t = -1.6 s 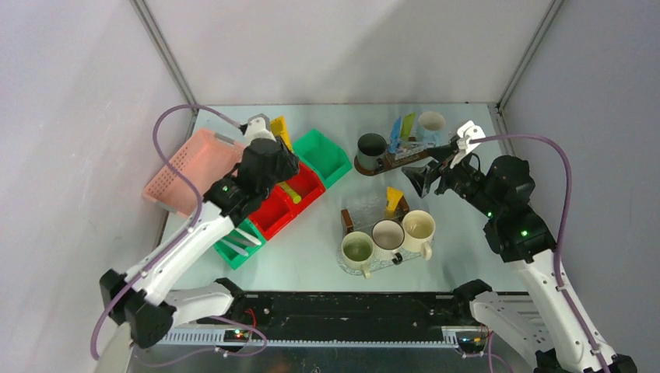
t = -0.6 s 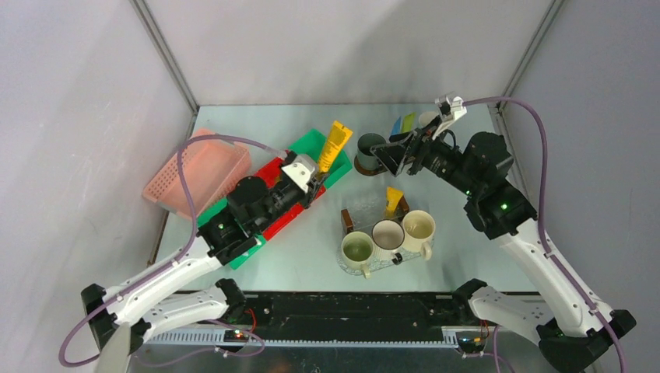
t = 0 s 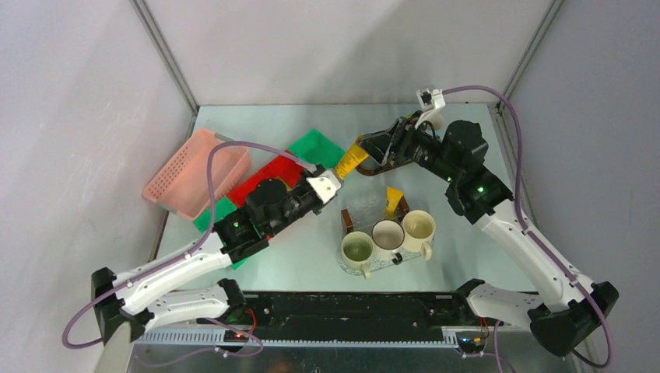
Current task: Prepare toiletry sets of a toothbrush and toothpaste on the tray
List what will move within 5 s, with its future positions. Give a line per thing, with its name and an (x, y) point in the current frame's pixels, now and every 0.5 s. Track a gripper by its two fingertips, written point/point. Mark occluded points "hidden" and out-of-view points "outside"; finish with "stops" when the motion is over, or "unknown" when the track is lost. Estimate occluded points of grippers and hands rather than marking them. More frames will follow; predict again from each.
yellow toothpaste tube: (351, 160) (357, 161) (364, 166) (375, 181) (377, 196) (375, 201) stops
robot's left gripper: (337, 172)/(343, 180) (340, 172)/(346, 179) (331, 160)/(352, 186) (309, 171)/(336, 192) (277, 174)/(308, 181) (277, 176)/(307, 180) (279, 177)/(309, 181) (279, 179)/(309, 180) (282, 176)/(312, 172) (292, 173)/(320, 164) (287, 183)/(307, 175)
robot's right gripper: (358, 140)/(370, 135) (359, 138)/(359, 138) (368, 142)/(368, 142) (370, 163)/(370, 163) (366, 185)/(366, 185) (366, 188)/(366, 188) (369, 191)/(369, 191) (368, 192)/(369, 190) (372, 186)/(381, 170) (402, 175)/(423, 156) (417, 182)/(441, 165)

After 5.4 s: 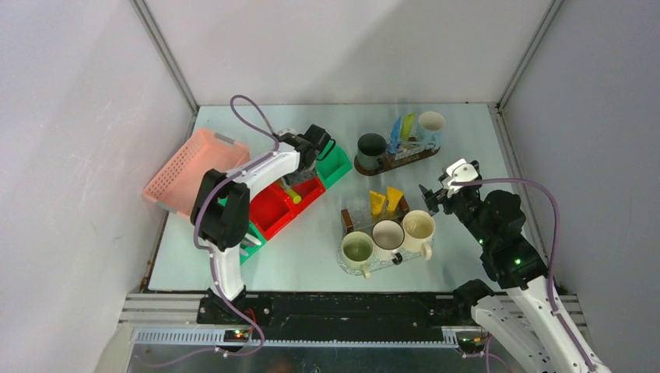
lime green toothpaste tube: (289, 191) (289, 190) (291, 190) (295, 186) (295, 172) (297, 166) (315, 149) (342, 148) (351, 157) (355, 161) (358, 171)
robot's left gripper: (287, 185)/(302, 179) (286, 190)/(300, 182) (287, 191)/(296, 185) (293, 186)/(294, 186) (295, 168)/(295, 168) (295, 161)/(295, 161) (313, 157)/(313, 157) (334, 166)/(334, 166) (344, 172)/(344, 172) (334, 166)/(352, 182) (305, 166)/(336, 185)
robot's right gripper: (420, 184)/(447, 166) (424, 183)/(453, 165) (423, 187)/(452, 169) (423, 186)/(453, 167) (418, 186)/(449, 166) (405, 164)/(436, 148) (385, 148)/(411, 139) (360, 145)/(380, 140) (350, 146)/(361, 145) (354, 148)/(354, 148) (359, 155)/(359, 155)

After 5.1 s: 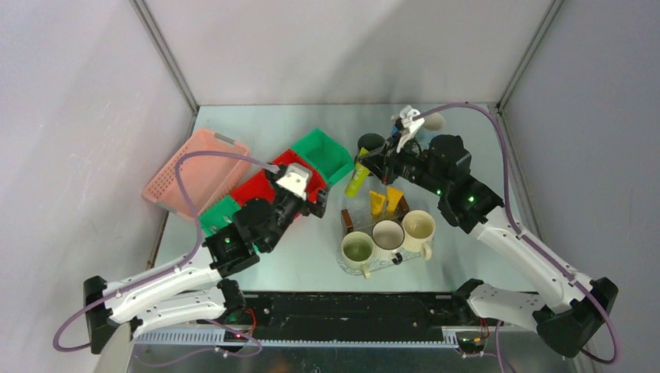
lime green toothpaste tube: (359, 173) (360, 189) (357, 200) (359, 205) stops
robot's left gripper: (298, 164)/(330, 181) (253, 167)/(288, 168) (251, 169)/(285, 170) (255, 170)/(289, 171) (258, 170)/(292, 172) (260, 170)/(294, 172) (257, 171)/(291, 172) (237, 192)/(269, 186) (223, 231)/(248, 213) (227, 240)/(240, 224) (234, 247)/(241, 236)
robot's right gripper: (359, 157)/(360, 157) (355, 178)/(355, 178) (347, 191)/(347, 191) (352, 196)/(352, 196) (352, 200)/(352, 200) (351, 204)/(353, 201) (356, 196)/(369, 177) (388, 179)/(418, 161) (433, 173)/(467, 175) (439, 182)/(473, 185) (441, 185)/(477, 186)

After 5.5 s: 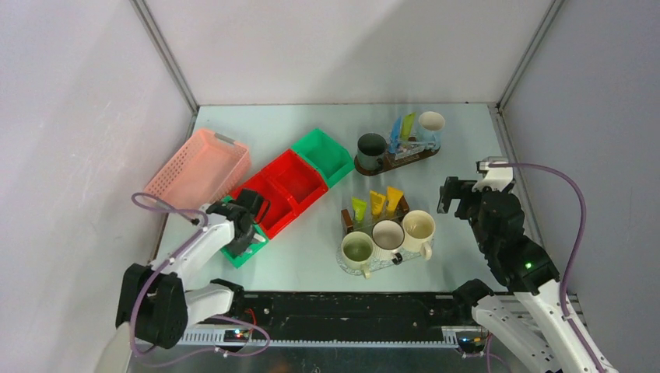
pale blue toothbrush: (233, 243) (233, 240) (221, 222) (241, 186) (305, 172) (377, 175) (395, 188) (408, 200) (417, 207) (426, 213) (430, 218)
robot's left gripper: (237, 251)/(241, 244) (241, 244)/(241, 243) (234, 221)/(234, 220) (253, 196)/(253, 196) (311, 186)/(312, 186) (367, 201)/(368, 201) (391, 211)/(392, 212) (390, 208)/(399, 218) (350, 197)/(380, 215) (279, 203)/(309, 201) (244, 218)/(269, 206)
robot's right gripper: (442, 187)/(479, 187) (443, 188)/(480, 187) (432, 193)/(467, 190) (412, 203)/(442, 195) (395, 204)/(418, 199) (397, 185)/(416, 184) (404, 174)/(417, 175) (413, 177)/(413, 177) (439, 182)/(439, 182) (445, 193)/(446, 193) (437, 198)/(440, 200)

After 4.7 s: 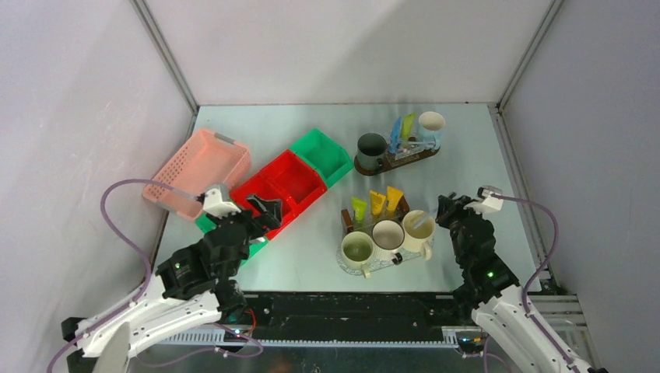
grey toothbrush: hidden hidden hidden (237, 235) hidden hidden hidden hidden (234, 193) (287, 168) (355, 159)
robot's left gripper: (253, 209)/(279, 200) (240, 223)/(265, 207) (230, 232)/(253, 213) (227, 239)/(241, 223) (235, 244)/(243, 234) (240, 246)/(244, 241) (235, 238)/(237, 235) (224, 218)/(225, 216) (232, 198)/(234, 196) (285, 174)/(288, 174) (346, 181)/(348, 182)
robot's right gripper: (442, 197)/(442, 197) (432, 201)/(447, 207) (454, 191)/(481, 204) (472, 190)/(503, 204) (477, 193)/(508, 207) (478, 195)/(510, 210) (478, 195)/(510, 209) (468, 188)/(501, 197) (448, 184)/(480, 185) (434, 185)/(462, 182) (424, 178)/(446, 177)

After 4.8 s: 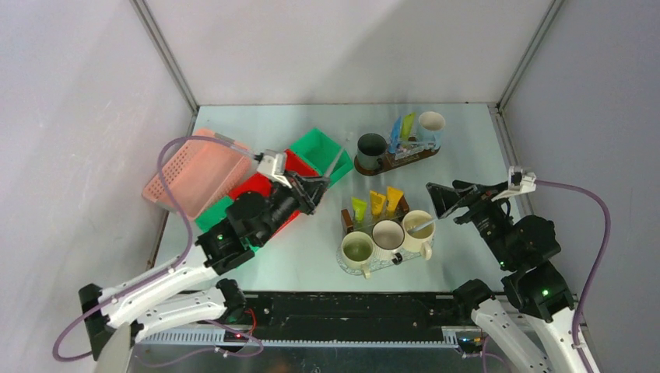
grey toothbrush: (335, 161) (384, 159) (408, 169) (414, 173) (417, 187) (411, 204) (404, 217) (400, 226) (399, 228) stops
robot's left gripper: (326, 178)/(328, 178) (368, 180)/(370, 181) (392, 189)/(394, 191) (396, 194)/(397, 195) (352, 184)/(378, 196) (280, 198)/(307, 188) (257, 218)/(282, 203) (256, 221)/(281, 205) (253, 224)/(278, 207) (247, 225)/(271, 206) (234, 236)/(250, 218)
robot's right gripper: (428, 182)/(452, 180) (418, 170)/(436, 170) (408, 163)/(420, 161) (412, 161)/(412, 161) (427, 170)/(427, 169) (415, 190)/(415, 190) (411, 203)/(411, 203) (406, 214)/(407, 214) (405, 217)/(418, 218) (420, 211)/(445, 214) (447, 203)/(477, 209)

